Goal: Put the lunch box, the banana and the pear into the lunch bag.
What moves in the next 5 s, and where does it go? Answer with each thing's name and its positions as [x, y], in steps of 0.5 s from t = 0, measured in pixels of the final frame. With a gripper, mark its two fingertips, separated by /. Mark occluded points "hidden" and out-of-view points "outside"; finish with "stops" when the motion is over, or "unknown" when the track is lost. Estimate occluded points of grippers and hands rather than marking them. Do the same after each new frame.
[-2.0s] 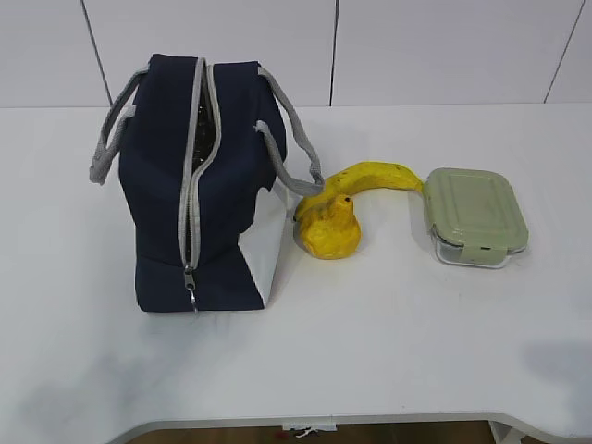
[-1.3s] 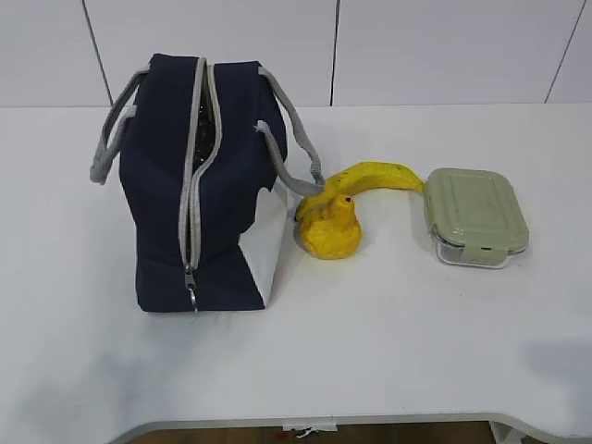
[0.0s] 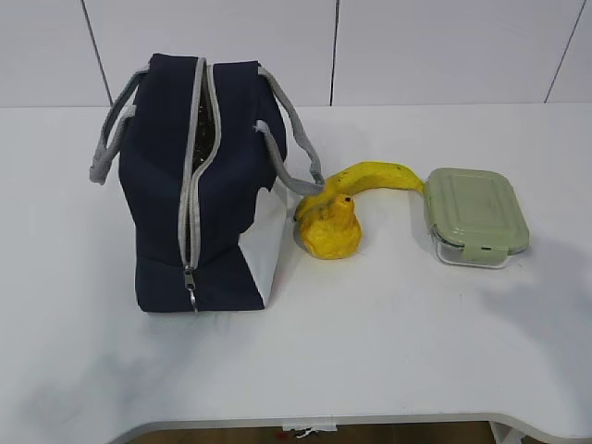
robot's right gripper: outside outside outside outside [590, 193]/outside [563, 200]/[580, 233] [539, 187]/[555, 217] [501, 193]/[517, 222] [493, 204]/[508, 232] [494, 205]/[506, 227] [493, 203]/[505, 225]

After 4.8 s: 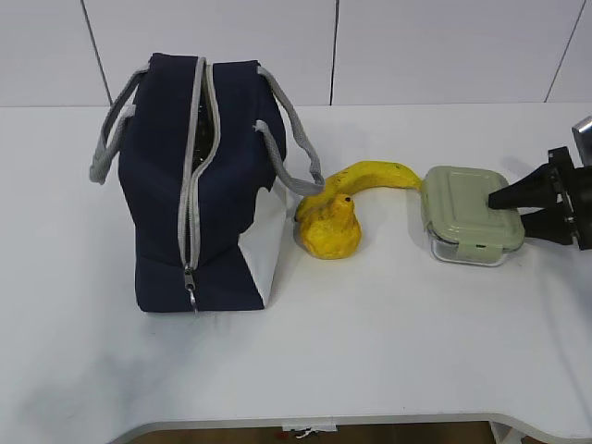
navy lunch bag: [201, 185] [201, 185] [201, 185] [201, 185] [201, 185] [201, 185] [200, 185] [204, 179] [209, 170] [207, 169] [210, 165]
glass lunch box with green lid: [472, 215] [471, 212] [495, 190] [474, 136] [441, 96] [389, 77] [341, 64] [301, 42] [277, 29] [268, 84] [259, 110]
robot's left gripper: outside outside outside outside outside [60, 86]/[90, 66] [131, 111]/[161, 96] [151, 106]/[151, 106] [168, 89]/[168, 89] [169, 88]/[169, 88] [178, 72]/[179, 71]
robot's right gripper: [493, 202]/[505, 225] [494, 202]/[504, 225] [516, 175]/[531, 198] [506, 119]/[522, 144] [463, 75]/[476, 106] [413, 61]/[424, 95] [377, 39]/[386, 78] [329, 33]/[339, 75] outside/[320, 13] [293, 60]/[309, 89] [289, 94]/[311, 111]

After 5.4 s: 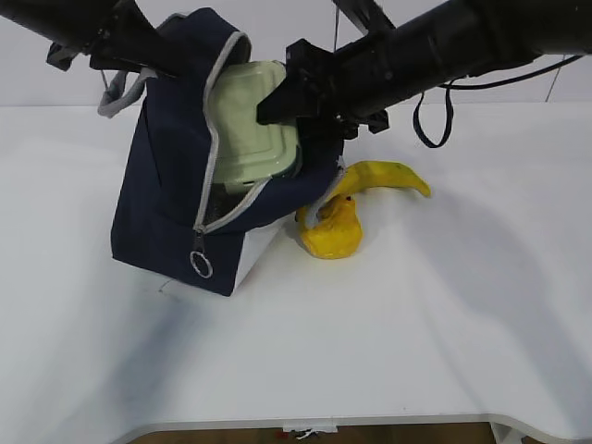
navy lunch bag: [212, 160] [210, 167] [208, 174] [205, 181] [205, 183] [204, 183] [205, 182] [205, 180] [199, 180] stops
glass lunch box with green lid: [252, 130] [244, 143] [236, 156] [228, 169] [226, 173] [224, 175] [222, 181] [219, 189] [215, 191] stops
robot's left gripper: [183, 68]/[183, 68] [171, 94]/[171, 94] [156, 114]/[156, 114] [160, 131]/[160, 131] [158, 138]/[158, 138] [157, 139]/[157, 139] [156, 142]/[156, 142] [148, 148]/[148, 148] [133, 154]/[133, 154] [124, 143]/[124, 143] [125, 142]/[125, 142]
robot's right gripper: [261, 115]/[285, 130] [242, 120]/[266, 133] [240, 141]/[264, 151] [243, 165]/[267, 173] [243, 175]/[267, 183] [234, 169]/[268, 178] [263, 141]/[300, 144] [296, 98]/[338, 104] [293, 80]/[337, 94] [317, 54]/[363, 69] [327, 73]/[368, 96]

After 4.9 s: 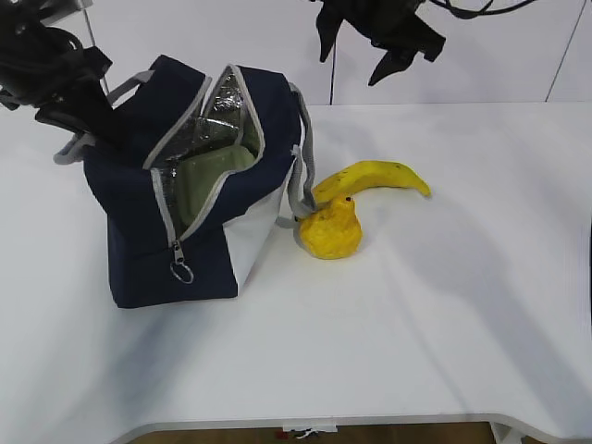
yellow banana: [360, 181] [360, 181] [360, 181] [360, 181] [360, 181] [360, 181] [360, 169] [361, 146] [342, 85] [320, 3] [253, 87]
robot's left gripper: [125, 142]/[125, 142] [125, 142]/[125, 142] [124, 142]/[124, 142] [123, 143]/[123, 143] [122, 143]/[122, 143] [122, 143]/[122, 143] [122, 144]/[122, 144] [122, 144]/[122, 144] [119, 145]/[119, 145] [124, 135]/[124, 135] [143, 119]/[143, 119]
robot's right gripper: [328, 60]/[371, 81] [317, 111]/[354, 135] [314, 129]/[349, 153] [318, 149]/[353, 171] [327, 151]/[362, 172] [324, 167]/[359, 188] [326, 185]/[350, 199] [328, 154]/[347, 165] [314, 98]/[336, 104] outside [228, 80]/[253, 91]

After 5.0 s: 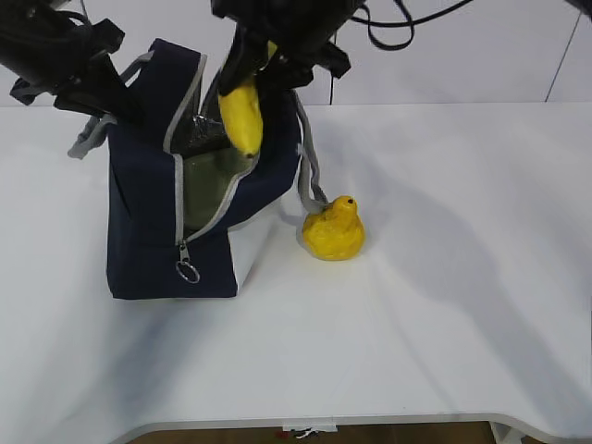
navy lunch bag: [195, 172] [194, 175] [190, 176] [187, 176] stops
yellow banana: [248, 94] [212, 135] [205, 146] [198, 157] stops
yellow pear: [334, 231] [334, 231] [334, 231] [334, 231] [334, 231] [334, 231] [334, 231] [339, 228] [344, 224] [349, 220] [289, 132]
robot's left gripper: [143, 119]/[143, 119] [143, 120]/[143, 120] [137, 124]/[137, 124] [114, 126]/[114, 126] [109, 133]/[109, 133] [107, 136]/[107, 136] stops
robot's right gripper: [224, 88]/[248, 98] [196, 134]/[223, 142] [184, 100]/[231, 114] [272, 102]/[322, 101] [310, 167]/[356, 157] [320, 213]/[362, 199] [332, 210]/[373, 195] [325, 218]/[365, 205] [323, 222]/[358, 210] [343, 213]/[364, 204] [377, 79]/[403, 71]

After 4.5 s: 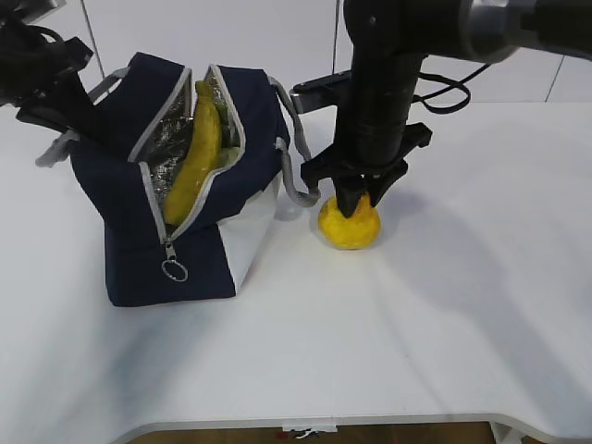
navy lunch bag: [183, 179] [184, 179] [185, 179] [187, 179] [187, 179] [187, 179] [227, 172] [295, 163] [322, 170] [340, 181] [340, 181]
glass lunch box with green lid: [204, 193] [204, 193] [204, 193] hidden hidden hidden hidden [302, 193] [330, 198] [352, 205] [352, 205]
yellow banana: [197, 159] [197, 159] [197, 159] [198, 160] [198, 160] [198, 160] [227, 161] [279, 160] [301, 155] hidden hidden
yellow pear: [350, 220] [286, 129] [232, 81] [215, 155] [228, 158] [229, 159] [248, 158] [276, 153] hidden hidden hidden
robot's left gripper: [105, 139]/[105, 139] [106, 140]/[106, 140] [115, 134]/[115, 134] [116, 134]/[116, 134] [116, 134]/[116, 134] [115, 135]/[115, 135] [133, 125]/[133, 125] [239, 117]/[239, 117] [260, 107]/[261, 107] [253, 116]/[279, 97] [176, 91]/[204, 84]
robot's right gripper: [344, 211]/[365, 203] [376, 73]/[403, 66] [225, 54]/[250, 60] [204, 112]/[242, 117] [257, 103]/[303, 98] [266, 135]/[309, 129] [294, 129]/[295, 129] [384, 80]/[385, 80] [381, 83]/[388, 81] [370, 60]/[407, 53] [422, 63]/[464, 59]

